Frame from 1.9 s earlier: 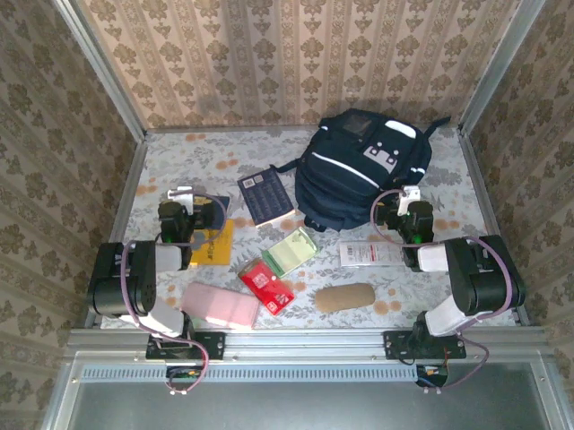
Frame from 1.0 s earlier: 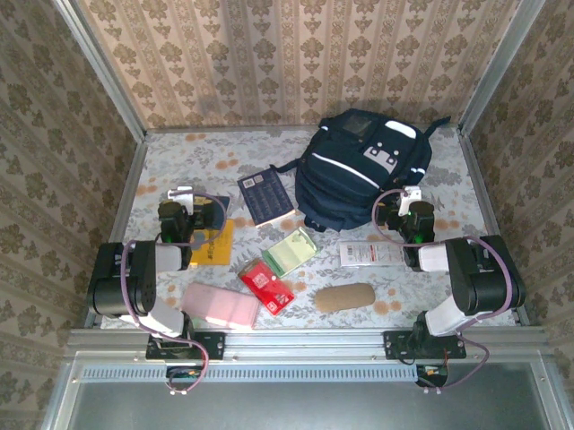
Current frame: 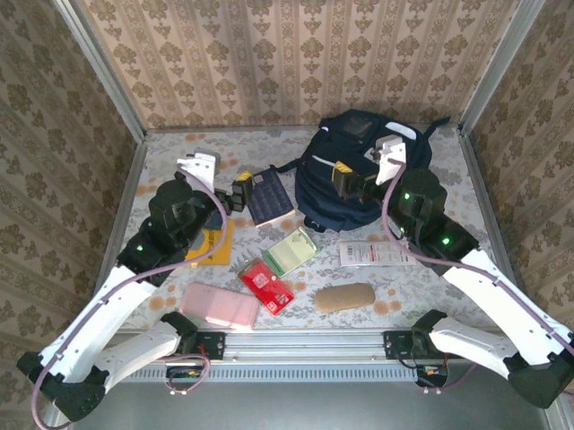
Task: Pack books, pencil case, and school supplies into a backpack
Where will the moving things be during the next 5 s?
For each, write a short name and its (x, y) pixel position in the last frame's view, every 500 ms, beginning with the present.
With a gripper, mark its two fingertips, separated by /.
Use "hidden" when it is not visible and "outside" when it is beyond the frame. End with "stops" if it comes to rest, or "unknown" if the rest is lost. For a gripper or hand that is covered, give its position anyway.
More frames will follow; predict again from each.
navy backpack: (361, 169) (361, 169) (361, 169) (361, 169) (361, 169) (359, 171) (357, 173) (354, 171) (349, 169) (341, 172) (334, 178)
left gripper: (191, 170)/(247, 175) (218, 176)/(258, 184) (244, 182)/(270, 194) (265, 181)/(278, 195) (266, 176)/(275, 187) (269, 182)/(274, 192) (270, 180)/(274, 191) (269, 180)/(274, 190) (271, 169)/(276, 180) (274, 156)/(280, 166) (273, 162)/(278, 170)
right gripper: (338, 165)/(392, 165) (335, 162)/(378, 157) (331, 159)/(363, 149) (326, 153)/(350, 141) (330, 156)/(349, 144) (338, 171)/(351, 159) (338, 175)/(346, 166) (340, 164)/(345, 160) (338, 150)/(342, 147) (327, 151)/(331, 148) (316, 157)/(320, 154)

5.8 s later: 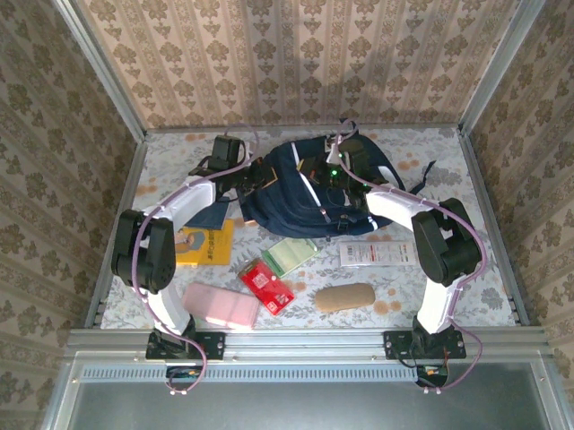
navy backpack: (322, 187) (322, 188) (322, 188) (320, 187) (325, 181) (330, 177) (329, 177) (326, 178) (322, 182) (312, 189) (313, 191)
left gripper: (271, 170)/(274, 177) (271, 172)/(274, 180) (270, 174)/(273, 182) (277, 181)/(280, 191) (304, 212)/(306, 224) (314, 222)/(317, 231) (314, 221)/(318, 228) (311, 220)/(315, 224) (305, 221)/(308, 225) (291, 222)/(294, 226) (276, 219)/(277, 224)
right gripper: (299, 168)/(302, 164) (296, 180)/(298, 175) (296, 191)/(297, 186) (299, 185)/(300, 181) (305, 164)/(308, 159) (315, 153)/(318, 148) (315, 150)/(318, 146) (312, 150)/(316, 146) (307, 154)/(310, 150) (295, 162)/(297, 158) (295, 167)/(297, 163)

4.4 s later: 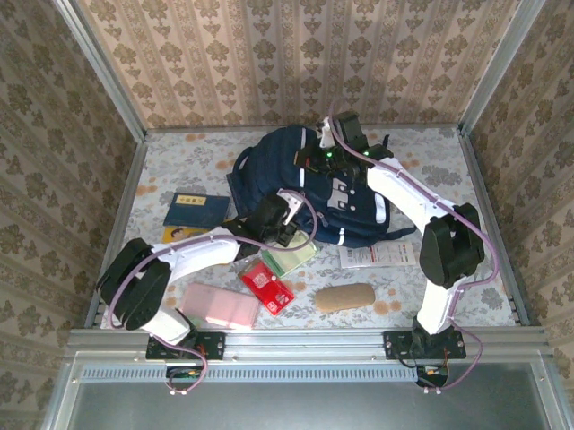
navy backpack: (312, 188) (312, 191) (319, 193) (332, 195) (343, 194) (348, 190) (352, 191) (360, 191) stops
green notepad pack: (291, 252) (291, 252) (291, 252) (291, 252) (291, 253) (293, 255) (298, 258) stops
left gripper: (294, 222)/(297, 227) (279, 219)/(281, 224) (271, 219)/(271, 228) (283, 221)/(280, 237) (302, 223)/(299, 238) (316, 223)/(315, 232) (326, 228)/(325, 235) (325, 228)/(324, 233) (330, 232)/(327, 243) (338, 235)/(335, 247) (341, 233)/(338, 245)
right gripper: (295, 161)/(297, 157) (295, 167)/(297, 162) (297, 168)/(299, 160) (310, 175)/(316, 161) (339, 208)/(341, 189) (363, 264)/(352, 236) (355, 242)/(349, 219) (364, 235)/(359, 224) (365, 232)/(361, 223) (362, 230)/(359, 221) (361, 229)/(357, 220)

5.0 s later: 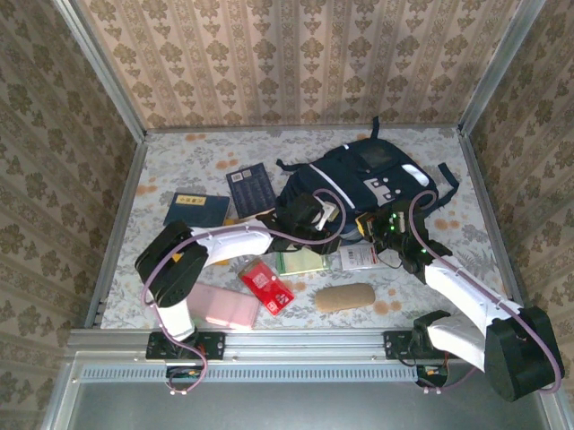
navy backpack: (357, 189) (357, 189) (357, 189) (356, 188) (350, 182) (348, 179) (347, 178) (350, 178) (357, 179) stops
left gripper: (341, 233)/(338, 245) (334, 233)/(332, 240) (321, 231)/(320, 237) (309, 229)/(308, 236) (315, 229)/(313, 236) (325, 225)/(324, 231) (327, 225)/(326, 231) (325, 226)/(324, 232) (317, 222)/(316, 229) stops
right gripper: (361, 229)/(357, 220) (361, 229)/(358, 220) (363, 229)/(359, 221) (366, 226)/(362, 218) (365, 214)/(359, 204) (367, 234)/(354, 214) (354, 237)/(345, 214) (354, 226)/(349, 215) (367, 219)/(363, 211) (374, 209)/(370, 202) (387, 208)/(376, 194)

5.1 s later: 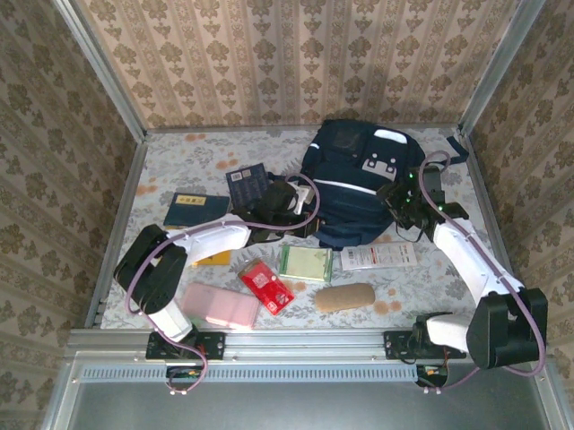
left gripper: (320, 222)/(319, 228) (321, 224)/(319, 230) (321, 225)/(319, 232) (322, 226)/(321, 233) (324, 226)/(323, 233) (326, 227)/(325, 234) (318, 222)/(317, 230) (312, 215)/(310, 226) (346, 215)/(343, 227) (344, 221)/(341, 230) (338, 224)/(336, 231)
right gripper: (389, 209)/(378, 193) (372, 218)/(363, 203) (354, 228)/(348, 214) (347, 231)/(342, 219) (347, 230)/(342, 219) (347, 229)/(342, 219) (349, 227)/(344, 217) (358, 221)/(354, 213) (357, 221)/(352, 213) stops

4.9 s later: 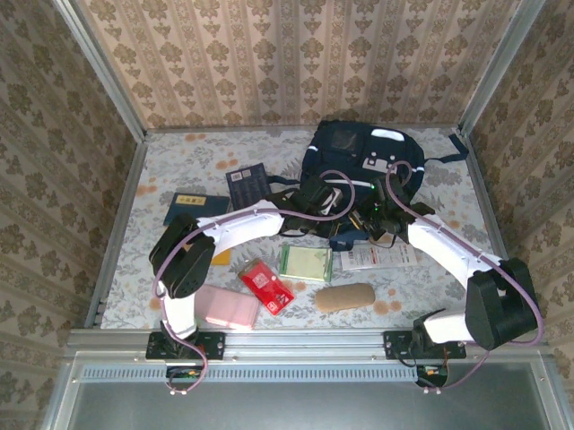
navy backpack: (361, 178) (360, 178) (360, 180) (359, 181) (359, 184) (358, 185) (358, 185) (358, 185) (359, 190) stops
left gripper: (340, 225)/(337, 232) (331, 221)/(329, 228) (323, 218)/(321, 225) (322, 218)/(320, 225) (325, 222)/(322, 229) (328, 223)/(325, 230) (322, 221)/(319, 228) (309, 216)/(306, 223) (311, 213)/(309, 221) (327, 217)/(325, 224) (326, 220)/(325, 228)
right gripper: (354, 223)/(350, 215) (352, 222)/(348, 214) (351, 221)/(347, 214) (353, 223)/(348, 215) (354, 224)/(350, 217) (353, 225)/(348, 219) (354, 226)/(349, 219) (356, 226)/(351, 219) (373, 229)/(364, 217) (381, 234)/(365, 216) (371, 236)/(353, 218)

